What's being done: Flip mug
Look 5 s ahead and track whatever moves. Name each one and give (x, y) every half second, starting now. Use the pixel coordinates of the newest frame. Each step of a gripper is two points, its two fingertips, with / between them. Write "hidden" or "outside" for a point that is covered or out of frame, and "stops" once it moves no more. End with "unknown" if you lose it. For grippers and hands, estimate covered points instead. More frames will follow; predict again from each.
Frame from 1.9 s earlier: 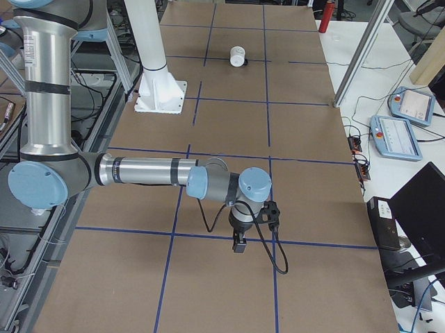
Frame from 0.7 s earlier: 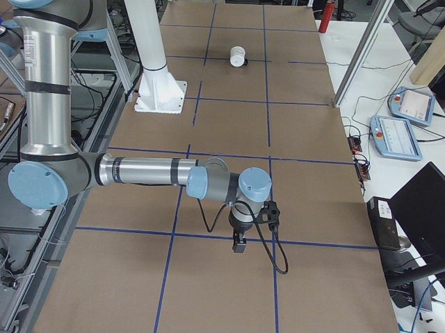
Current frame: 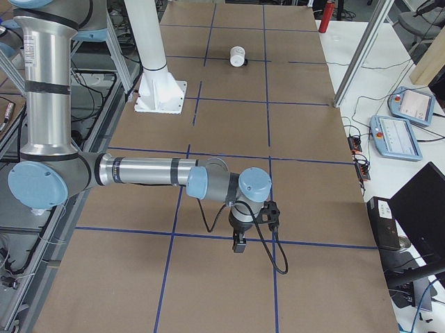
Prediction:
robot's left gripper: outside (260, 6)/(256, 10) (249, 24)/(248, 22) (245, 35)/(244, 30) (242, 44)/(242, 38) (239, 49)/(239, 45) (238, 51)/(238, 47) (238, 51)/(238, 49) (237, 53)/(237, 51) (237, 53)/(237, 52) (234, 47)/(234, 46)

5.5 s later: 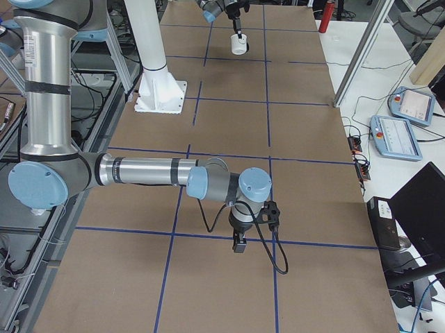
white mug with black handle: (239, 44) (246, 50) (246, 60) (242, 71) (239, 80) (236, 88) (235, 90) stops
robot's left gripper: (239, 41)/(239, 41) (247, 47)/(247, 48) (249, 60)/(249, 60) (242, 77)/(242, 78) (237, 87)/(237, 88) (237, 92)/(237, 93) (235, 94)/(236, 95) (234, 96)/(234, 97) (233, 95)/(234, 100) (235, 81)/(234, 92) (252, 49)/(250, 59)

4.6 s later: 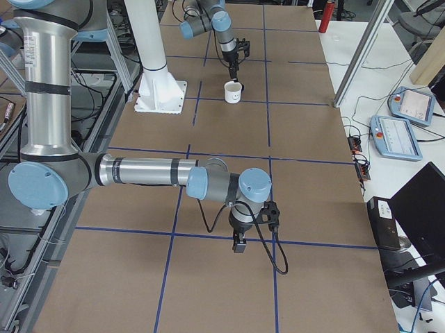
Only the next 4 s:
robot's left gripper: (237, 72)/(236, 83) (259, 40)/(257, 50) (279, 6)/(274, 17) outside outside outside outside/(247, 0) stops

